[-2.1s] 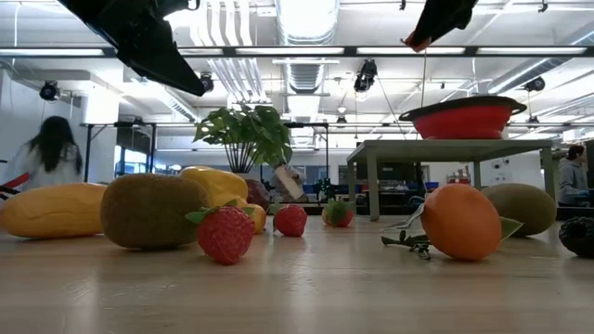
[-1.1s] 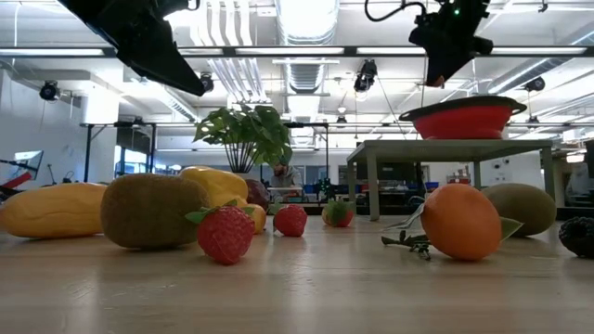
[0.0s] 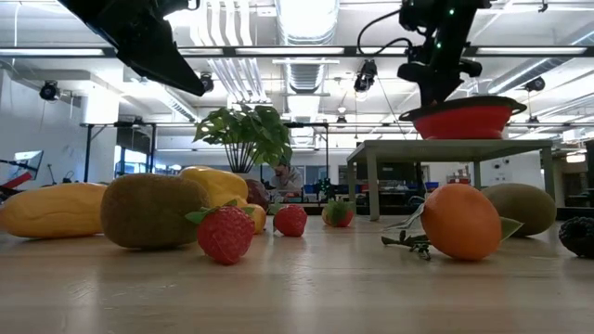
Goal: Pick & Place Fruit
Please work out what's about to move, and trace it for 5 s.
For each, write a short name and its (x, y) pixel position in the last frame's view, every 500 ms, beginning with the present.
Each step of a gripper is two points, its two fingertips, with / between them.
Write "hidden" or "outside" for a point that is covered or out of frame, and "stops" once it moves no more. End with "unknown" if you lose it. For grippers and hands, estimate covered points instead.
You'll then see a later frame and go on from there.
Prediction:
robot's right gripper: (424, 111)/(432, 110) (429, 118)/(437, 116) (429, 120)/(438, 118) (427, 117)/(439, 114) (416, 95)/(426, 95) (409, 82)/(416, 85) (409, 69)/(414, 74) (428, 44)/(431, 56) (463, 30)/(459, 49) (503, 55)/(492, 80) (530, 92)/(508, 110)

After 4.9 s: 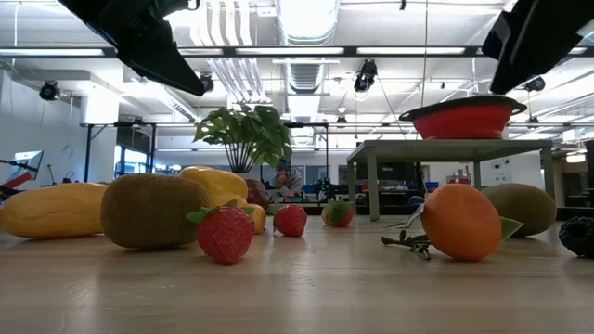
blackberry: (579, 237) (579, 237) (579, 237) (579, 237) (579, 237) (578, 236) (516, 151) (463, 76) (456, 65) (460, 74) hidden
robot's right gripper: (518, 71)/(499, 94) outside/(573, 170) outside/(581, 210) outside/(568, 248) outside/(570, 251) outside/(571, 251) (529, 159)/(511, 160) (459, 74)/(456, 76) (453, 68)/(458, 68) (441, 92)/(446, 92) (438, 126)/(443, 125)

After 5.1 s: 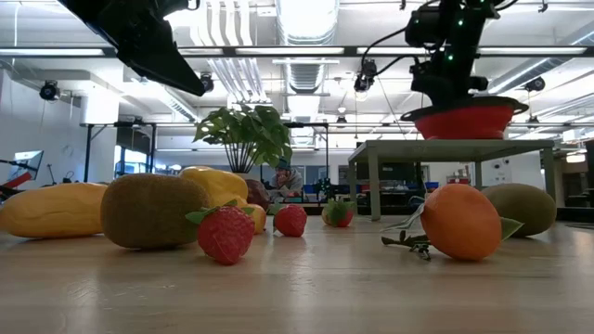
robot's right gripper: (438, 128)/(443, 126) (431, 114)/(440, 113) (417, 82)/(423, 84) (396, 40)/(399, 47) outside/(411, 12) outside/(432, 9) (440, 18)/(410, 59) (476, 164)/(433, 166) (477, 263)/(442, 237) (449, 246)/(427, 229) (454, 248)/(435, 234)

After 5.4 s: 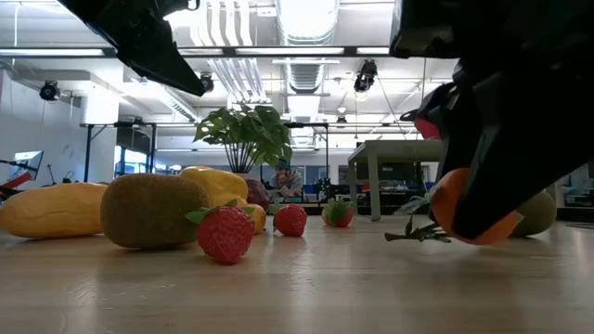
orange with leaves: (471, 207) (450, 124) (418, 64) (436, 69) (455, 84) (467, 99) (469, 102) hidden hidden hidden hidden
robot's right gripper: (456, 228)/(438, 219) (437, 132)/(427, 131) (398, 64)/(402, 67) (422, 71)/(432, 71) (440, 92)/(453, 90) (458, 111)/(472, 107) (457, 112)/(473, 107) (454, 112)/(474, 105) (442, 93)/(460, 88) (405, 73)/(416, 75) (412, 52)/(421, 63)

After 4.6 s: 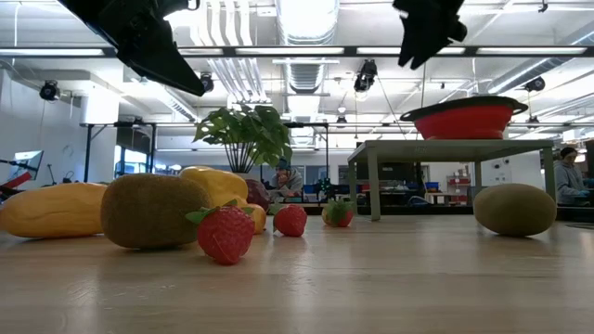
brown kiwi: (515, 210) (515, 210) (515, 210) (515, 210) (514, 209) (512, 209) (508, 209) (504, 209) (503, 209) (503, 209) (485, 172)
robot's right gripper: (401, 66)/(412, 70) (417, 48)/(426, 61) (446, 50)/(454, 66) (467, 80)/(476, 96) (486, 130)/(500, 141) (500, 195)/(523, 190) (503, 224)/(522, 213) (505, 228)/(519, 218) (506, 227)/(519, 218) (507, 227)/(519, 218) (487, 198)/(497, 193)

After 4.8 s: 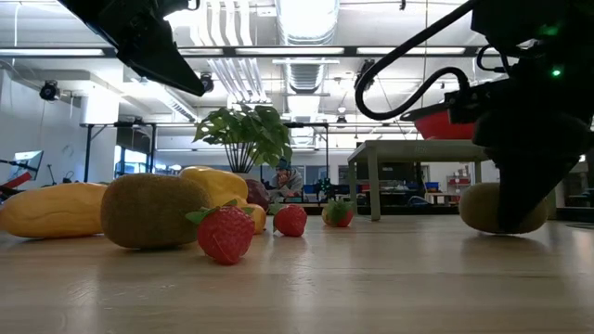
brown kiwi: (504, 208) (456, 119) (441, 81) (433, 68) (436, 92) hidden hidden hidden hidden hidden hidden
robot's right gripper: (506, 226)/(518, 216) (457, 129)/(468, 129) (424, 63)/(439, 67) (432, 76)/(450, 76) (433, 99)/(451, 97) (434, 116)/(451, 112) (433, 114)/(454, 109) (432, 86)/(454, 84) (423, 62)/(439, 67) (426, 27)/(438, 41) outside/(489, 8)

